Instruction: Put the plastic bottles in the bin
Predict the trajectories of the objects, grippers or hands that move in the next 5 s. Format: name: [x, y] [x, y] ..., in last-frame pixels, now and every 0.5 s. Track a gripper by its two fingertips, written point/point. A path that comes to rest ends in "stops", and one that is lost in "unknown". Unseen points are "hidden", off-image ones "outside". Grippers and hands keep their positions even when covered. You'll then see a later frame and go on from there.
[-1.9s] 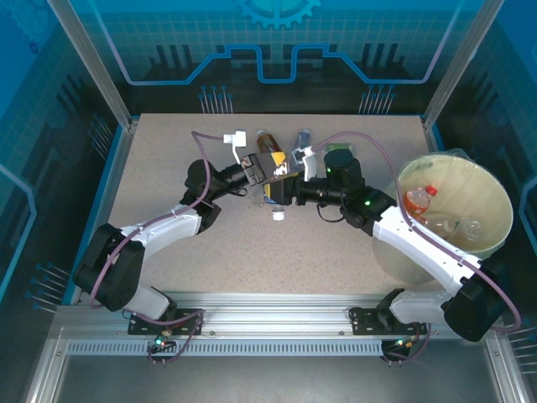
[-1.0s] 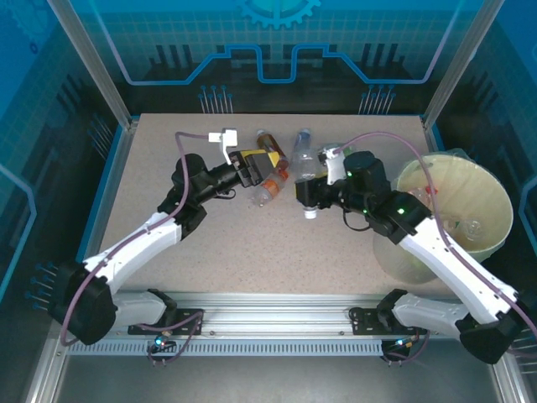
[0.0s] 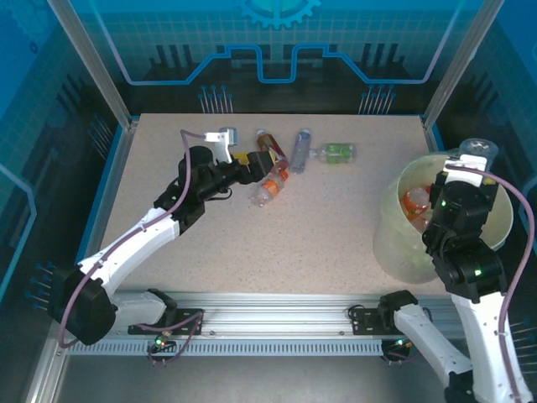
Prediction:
clear bottle with blue label: [472, 170] hidden hidden [436, 202] hidden hidden hidden hidden hidden [436, 202] [436, 202]
clear bottle with orange label and cap: [269, 188] [269, 188] [269, 188] [269, 188] [272, 186] [274, 182] [279, 181] [284, 182] [288, 182] [291, 183] [292, 185]
robot's left gripper: [251, 155]/[272, 154] [248, 161]/[271, 158] [246, 165]/[271, 160] [245, 181]/[271, 176] [252, 194]/[277, 193] [253, 193]/[277, 196] [251, 186]/[276, 193] [265, 188]/[281, 197] [257, 198]/[275, 207] [267, 179]/[287, 195] [274, 183]/[287, 197]
robot's right gripper: [457, 173]/[484, 178] [439, 173]/[481, 180] [427, 169]/[470, 179] [379, 169]/[410, 171] [353, 173]/[381, 167] [355, 173]/[385, 168] [357, 175]/[387, 169] [357, 177]/[388, 171] [357, 177]/[388, 171] [359, 179]/[390, 173] [361, 181]/[393, 174]

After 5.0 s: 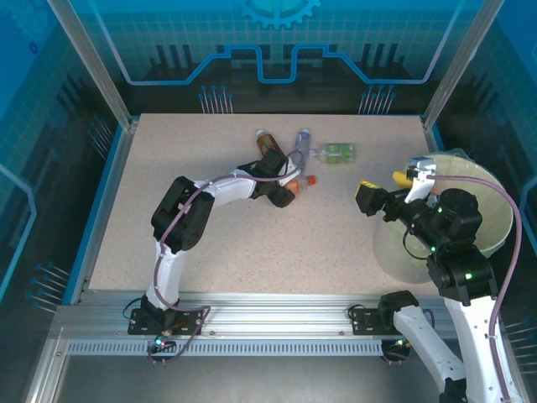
clear bottle with orange label and cap: [292, 185] [286, 186] [294, 168] [303, 163] [313, 167] [316, 168] [351, 173] [405, 180] [443, 191] [471, 191] hidden
robot's left gripper: [274, 183]/[287, 197] [268, 191]/[279, 200] [282, 179]/[292, 183] [305, 186]/[311, 191] [308, 188]/[313, 193] [309, 187]/[315, 193] [297, 181]/[312, 195] [286, 175]/[306, 186] [276, 172]/[300, 179] [262, 178]/[287, 176] [249, 181]/[273, 171]
robot's right gripper: [361, 180]/[393, 174] [351, 182]/[379, 173] [332, 177]/[356, 171] [311, 167]/[332, 167] [306, 167]/[320, 167] [310, 165]/[320, 165] [342, 166]/[356, 164] [400, 170]/[421, 170] [441, 178]/[463, 180] [480, 203]/[508, 210] [466, 200]/[508, 214]

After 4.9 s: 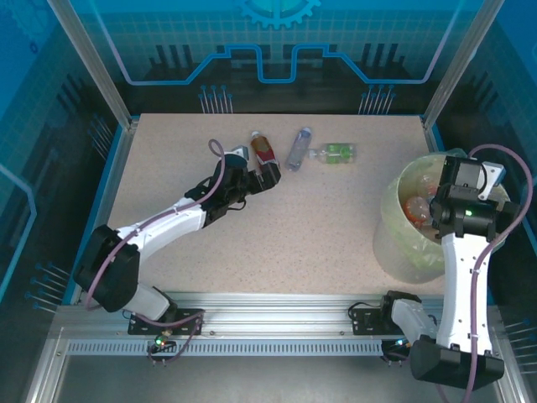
brown tea bottle with red label: [264, 153] [264, 153] [264, 153] hidden hidden hidden hidden [297, 186] [300, 196] [307, 198] [455, 195]
robot's left gripper: [250, 180]/[274, 171] [251, 179]/[276, 170] [253, 164]/[279, 159] [250, 171]/[275, 168] [255, 175]/[272, 174] [256, 181]/[273, 179] [268, 176]/[285, 180] [277, 198]/[292, 211] [283, 211]/[297, 226] [277, 202]/[301, 224] [262, 196]/[291, 211]
robot's right gripper: [469, 201]/[511, 214] [443, 196]/[486, 211] [415, 187]/[455, 199] [409, 188]/[447, 198] [376, 187]/[403, 187] [358, 186]/[380, 180] [321, 176]/[340, 177] [299, 177]/[314, 182] [291, 180]/[304, 186] [305, 178]/[318, 181] [455, 175]/[476, 182]

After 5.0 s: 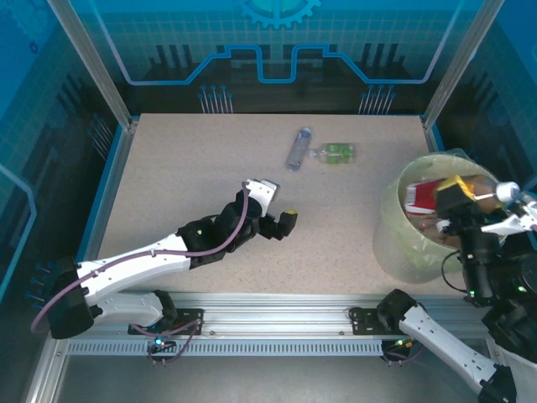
brown tea bottle with red label: [455, 195] [455, 189] [445, 176] [444, 187] [435, 203] [431, 209] stops
robot's left gripper: [262, 196]/[291, 211] [262, 198]/[291, 214] [263, 199]/[292, 214] [264, 201]/[293, 215] [264, 200]/[293, 215] [264, 200]/[293, 215] [264, 202]/[293, 214] [274, 176]/[303, 180] [266, 164]/[291, 165] [283, 153]/[307, 155] [286, 160]/[300, 161]
robot's right gripper: [453, 175]/[474, 181] [449, 170]/[477, 179] [445, 152]/[470, 164] [452, 163]/[465, 184] [454, 171]/[479, 201] [423, 156]/[453, 175] [357, 174]/[380, 174] [310, 188]/[338, 183] [335, 188]/[364, 187] [334, 190]/[365, 189] [340, 187]/[371, 187]

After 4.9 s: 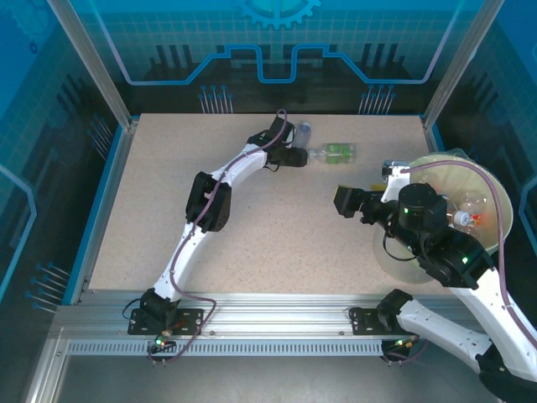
clear water bottle with white cap: [299, 144] [288, 154] [273, 164] [266, 175] [275, 186] [289, 196] [303, 203] [394, 202] [482, 196] [495, 179] [469, 174]
robot's left gripper: [285, 160]/[302, 161] [284, 166]/[295, 166] [261, 189]/[273, 189] [253, 202]/[262, 203] [270, 218]/[274, 222] [280, 223]/[281, 229] [291, 226]/[290, 232] [287, 219]/[292, 228] [238, 212]/[260, 217] [236, 213]/[260, 215] [231, 211]/[256, 212]
robot's right gripper: [340, 187]/[371, 187] [342, 189]/[374, 189] [320, 190]/[350, 190] [314, 190]/[342, 188] [294, 188]/[317, 184] [285, 185]/[304, 181] [299, 186]/[310, 183] [381, 178]/[398, 177] [477, 181]/[504, 188] [482, 161]/[511, 169] [462, 149]/[483, 158]

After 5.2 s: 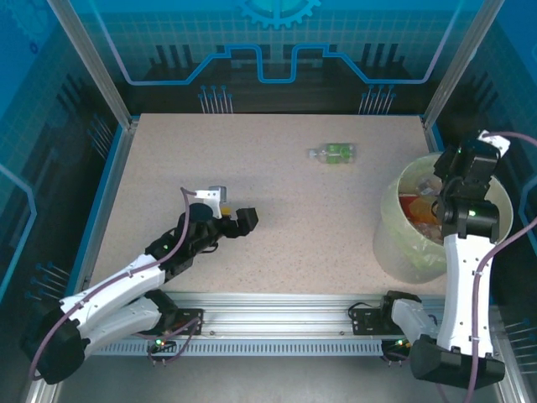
clear bottle with blue label: [436, 205] hidden hidden [437, 205] [438, 203] [438, 203] [437, 202] [435, 201] [437, 201] [442, 197] [446, 195]
clear bottle with orange label and cap: hidden hidden hidden [471, 214] [471, 214] [471, 214] [468, 212] [466, 209] [467, 209] [473, 206] [477, 206]
brown tea bottle with red label: [429, 212] [429, 212] [429, 212] [429, 212] [429, 212] [429, 212] [428, 210] [427, 209] [428, 208] [434, 205] [437, 201]
clear water bottle with white cap: [456, 172] [444, 182] [444, 180] [445, 180] [444, 181] [440, 181] [436, 179] [433, 177] [434, 177] [441, 175] [446, 171]
small bottle with green label: [334, 153] [334, 153] [334, 153] [334, 153] [334, 153] [334, 153] [334, 153] [334, 153] [334, 153] [333, 155] [328, 169]
bin with pale green liner: [445, 217] [445, 217] [445, 217] [445, 217] [445, 217] [445, 217] [443, 215] [442, 214] [444, 214] [450, 211] [452, 208]
robot's left gripper: [230, 210]/[254, 210] [227, 211]/[251, 210] [215, 214]/[239, 207] [206, 213]/[229, 203] [201, 215]/[225, 204] [200, 216]/[224, 204] [210, 215]/[232, 206] [207, 214]/[230, 206] [205, 218]/[228, 209] stops
robot's right gripper: [456, 154]/[475, 165] [459, 170]/[495, 196] [385, 140]/[423, 147] [296, 142]/[327, 137] [310, 137]/[338, 136] [307, 127]/[336, 129] [286, 135]/[316, 129] [256, 163]/[282, 154] [294, 146]/[321, 143] [314, 137]/[340, 137] [311, 163]/[336, 162]

